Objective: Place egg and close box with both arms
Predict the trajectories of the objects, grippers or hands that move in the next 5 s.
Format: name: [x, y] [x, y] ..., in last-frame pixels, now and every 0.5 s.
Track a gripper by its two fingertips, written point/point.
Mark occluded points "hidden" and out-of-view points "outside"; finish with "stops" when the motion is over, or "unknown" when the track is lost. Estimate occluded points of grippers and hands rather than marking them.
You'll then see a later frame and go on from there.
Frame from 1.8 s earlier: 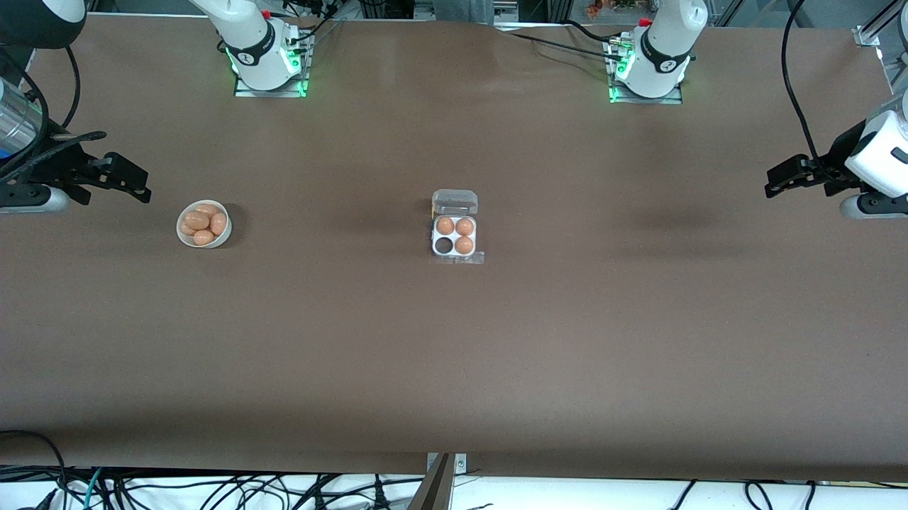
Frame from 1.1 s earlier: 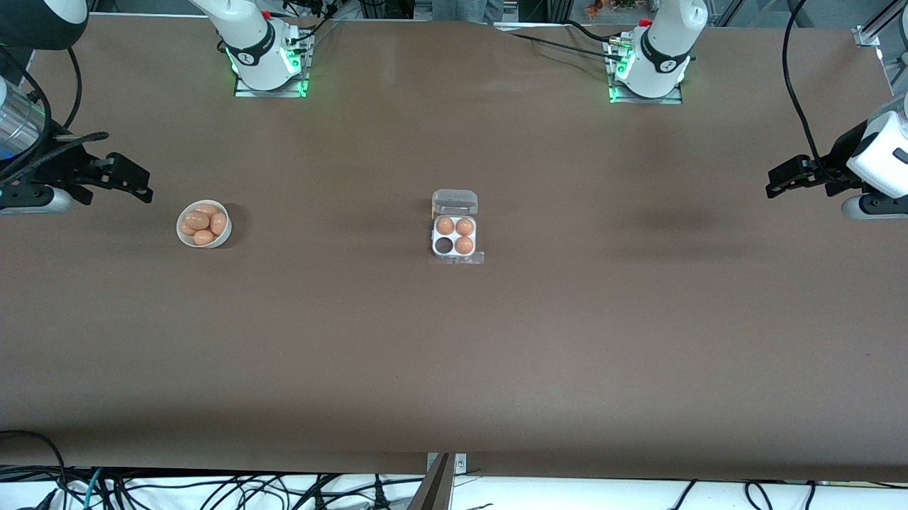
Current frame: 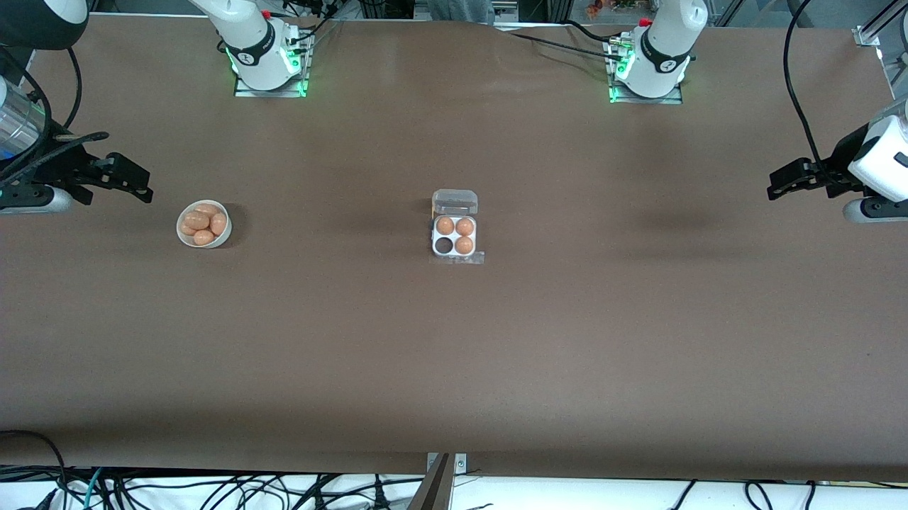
brown egg: [199, 220] [199, 220] [199, 220] [199, 220] [199, 220] [199, 220] [199, 220] [199, 220] [199, 220] [199, 220] [232, 223]
robot's right gripper: [93, 199]/[148, 198] [93, 199]/[148, 198] [93, 199]/[148, 198] [115, 207]/[166, 206] [135, 221]/[178, 225] [164, 223]/[202, 227] [174, 219]/[211, 224] [178, 219]/[213, 224] [187, 220]/[210, 223] [190, 221]/[208, 223] [181, 222]/[199, 224]

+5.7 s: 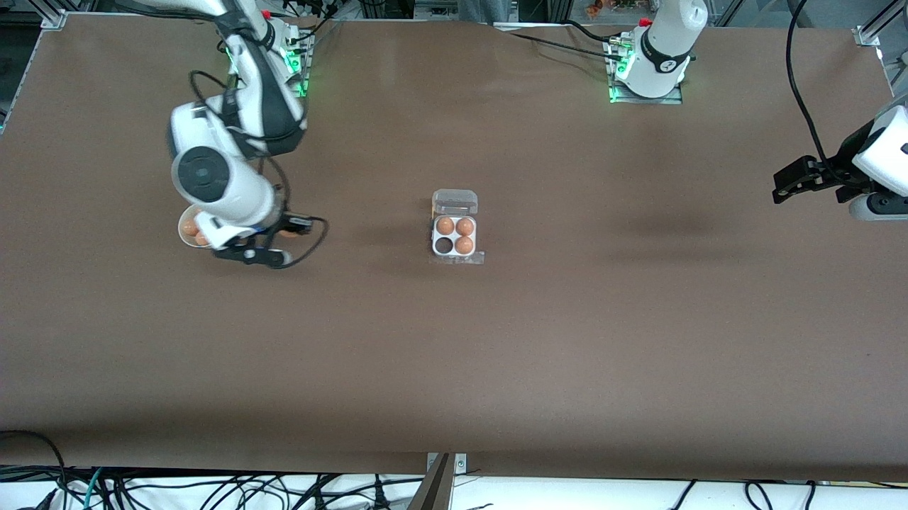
brown egg: [289, 229] [375, 228] [422, 234] [441, 242] [443, 244] [444, 245] [444, 245] hidden hidden [444, 245] [444, 245]
robot's left gripper: [777, 198]/[836, 196] [777, 198]/[836, 196] [778, 198]/[837, 196] [778, 198]/[837, 196] [777, 198]/[837, 196] [777, 198]/[836, 196] [775, 193]/[834, 192] [740, 182]/[795, 186] [644, 165]/[672, 168] [577, 161]/[586, 162] [531, 157]/[534, 156]
robot's right gripper: [277, 228]/[297, 231] [377, 221]/[396, 226] [427, 234]/[445, 239] [436, 238]/[454, 243] [435, 239]/[453, 243] [431, 238]/[456, 244] [428, 241]/[465, 249] [416, 254]/[454, 261] [360, 278]/[401, 281] [286, 286]/[331, 290] [168, 260]/[215, 263]

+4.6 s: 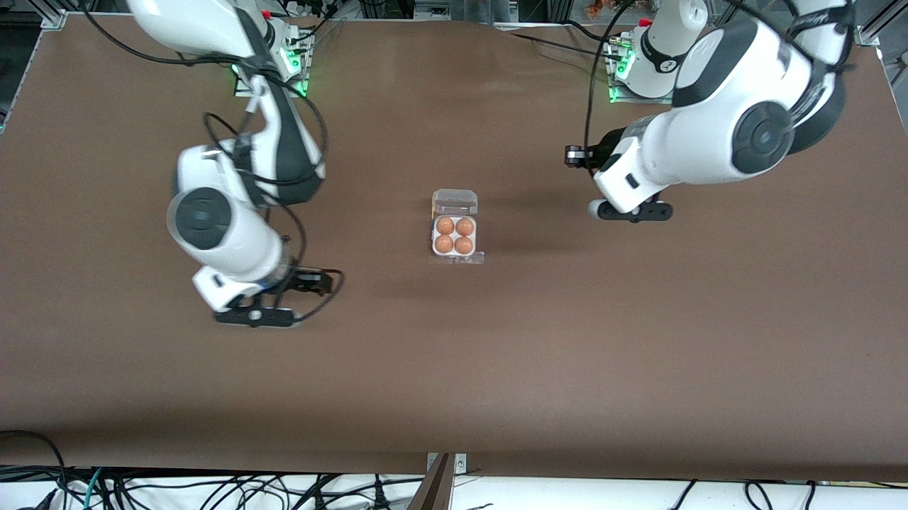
robot's left gripper: [568, 160]/[575, 160] [527, 157]/[529, 156] [495, 163]/[497, 163] [479, 161]/[480, 161] [465, 169]/[466, 169] [460, 185]/[460, 185] [468, 216]/[469, 216] [532, 256]/[561, 251] [599, 287]/[644, 279] [669, 291]/[720, 284] [746, 267]/[799, 260]
robot's right gripper: [272, 288]/[318, 291] [154, 245]/[202, 249] [95, 177]/[150, 180] [92, 186]/[149, 186] [96, 194]/[152, 195] stops

